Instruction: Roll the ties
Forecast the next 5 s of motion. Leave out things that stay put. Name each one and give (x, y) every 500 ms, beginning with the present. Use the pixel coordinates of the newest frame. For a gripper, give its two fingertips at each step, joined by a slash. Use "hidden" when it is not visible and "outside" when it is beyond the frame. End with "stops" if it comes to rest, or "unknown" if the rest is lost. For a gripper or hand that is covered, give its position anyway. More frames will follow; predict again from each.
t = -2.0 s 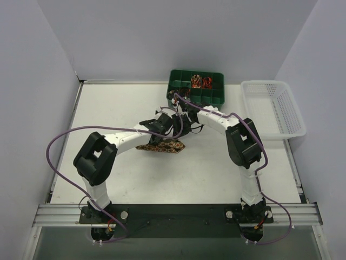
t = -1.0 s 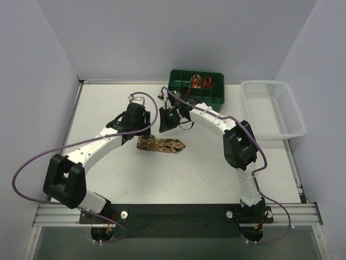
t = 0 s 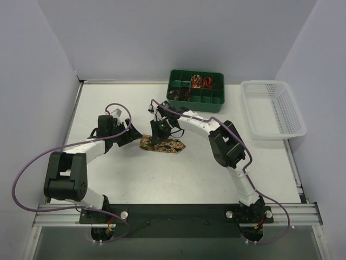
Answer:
brown patterned tie: (161, 145) (162, 144) (163, 145) (163, 145) (163, 144) (164, 144) (162, 142) (153, 141) (151, 141) (156, 142) (161, 143)
left gripper: (142, 137)/(141, 135) (146, 142)/(147, 139) (151, 144)/(151, 141) (151, 143)/(150, 140) (151, 142)/(151, 139) (155, 142)/(157, 139) (152, 143)/(155, 140) (144, 141)/(147, 138) (148, 142)/(151, 139) (158, 144)/(161, 140) (163, 145)/(166, 142)
right gripper: (152, 144)/(155, 145) (154, 144)/(157, 145) (156, 145)/(158, 146) (157, 145)/(159, 146) (159, 146)/(161, 147) (160, 145)/(162, 146) (162, 143)/(164, 144) (168, 138)/(169, 140) (169, 140)/(171, 141) stops

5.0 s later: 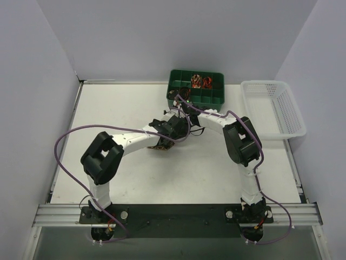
left gripper: (163, 145)/(166, 142) (167, 147)/(170, 144) (170, 148)/(174, 146) (158, 141)/(160, 139) (147, 136)/(148, 133) (148, 138)/(149, 135) (154, 142)/(156, 139) (158, 142)/(160, 139) (161, 141)/(163, 139) stops
right gripper: (170, 140)/(172, 141) (172, 139)/(174, 141) (174, 138)/(176, 140) (170, 137)/(172, 138) (165, 135)/(167, 137) (162, 135)/(164, 137) (165, 137)/(167, 139) (166, 138)/(168, 139) (170, 137)/(172, 138) (175, 140)/(177, 141) (176, 143)/(178, 143)

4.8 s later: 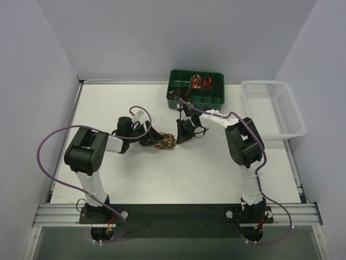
left gripper: (161, 141)/(164, 138) (162, 142)/(165, 138) (164, 142)/(167, 139) (165, 142)/(167, 140) (164, 142)/(167, 139) (157, 137)/(161, 133) (154, 136)/(158, 131) (156, 137)/(160, 132) (158, 138)/(161, 134) (151, 137)/(157, 132) (147, 141)/(155, 134)
right gripper: (177, 143)/(179, 144) (175, 142)/(177, 143) (175, 140)/(177, 142) (178, 137)/(182, 138) (180, 137)/(185, 137) (173, 147)/(176, 149) (168, 152)/(170, 154) (165, 152)/(167, 154) (162, 151)/(164, 153) (165, 141)/(174, 141) (168, 135)/(182, 134)

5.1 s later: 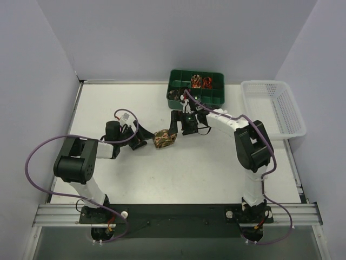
brown patterned tie: (164, 139) (164, 137) (165, 138) (167, 137) (168, 137) (168, 137) (169, 137) (167, 136) (166, 136) (165, 129) (167, 123)
left gripper: (148, 143)/(155, 135) (152, 144)/(160, 136) (155, 142)/(163, 135) (157, 140)/(165, 134) (160, 139)/(167, 133) (162, 139)/(170, 134) (164, 140)/(173, 135) (165, 141)/(171, 137) (165, 140)/(169, 137) (164, 133)/(167, 130) (166, 128)/(168, 126)
right gripper: (169, 135)/(183, 135) (166, 133)/(179, 136) (166, 132)/(178, 136) (170, 133)/(179, 136) (173, 134)/(179, 137) (173, 134)/(179, 137) (174, 135)/(178, 137) (174, 135)/(180, 137) (175, 133)/(184, 137) (174, 125)/(184, 129) (173, 120)/(183, 124)

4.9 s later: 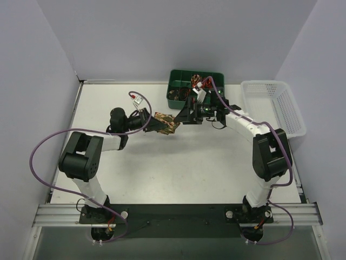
brown patterned tie: (167, 123) (169, 123) (169, 123) (169, 123) (169, 123) (168, 123) (172, 114) (193, 101) (201, 96) (197, 96) (196, 96)
left gripper: (166, 128)/(168, 126) (169, 128)/(171, 126) (169, 128)/(171, 126) (169, 128)/(171, 126) (169, 128)/(171, 126) (168, 128)/(171, 125) (161, 119)/(164, 116) (159, 113)/(163, 110) (160, 112)/(164, 110) (161, 114)/(164, 112) (161, 115)/(164, 113)
right gripper: (174, 120)/(183, 124) (169, 122)/(177, 126) (169, 124)/(175, 127) (168, 127)/(172, 129) (167, 129)/(170, 132) (167, 130)/(169, 132) (172, 120)/(175, 123) (191, 104)/(195, 106) (199, 97)/(203, 99) (196, 96)/(200, 99) (192, 97)/(197, 99)

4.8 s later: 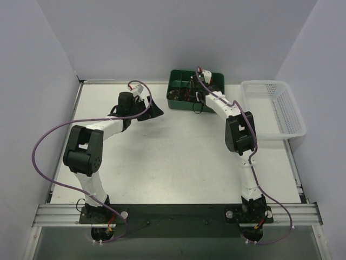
left gripper: (161, 115)/(164, 113) (161, 116)/(164, 113) (161, 116)/(164, 114) (161, 117)/(164, 115) (161, 117)/(164, 116) (161, 118)/(164, 116) (161, 118)/(164, 117) (161, 120)/(164, 118) stops
right gripper: (194, 96)/(197, 99) (190, 97)/(197, 99) (192, 95)/(200, 98) (199, 91)/(206, 97) (202, 88)/(208, 94) (201, 93)/(205, 96) (199, 96)/(202, 98) (197, 95)/(199, 97) (194, 92)/(197, 94) (192, 85)/(195, 87) (192, 93)/(195, 96)

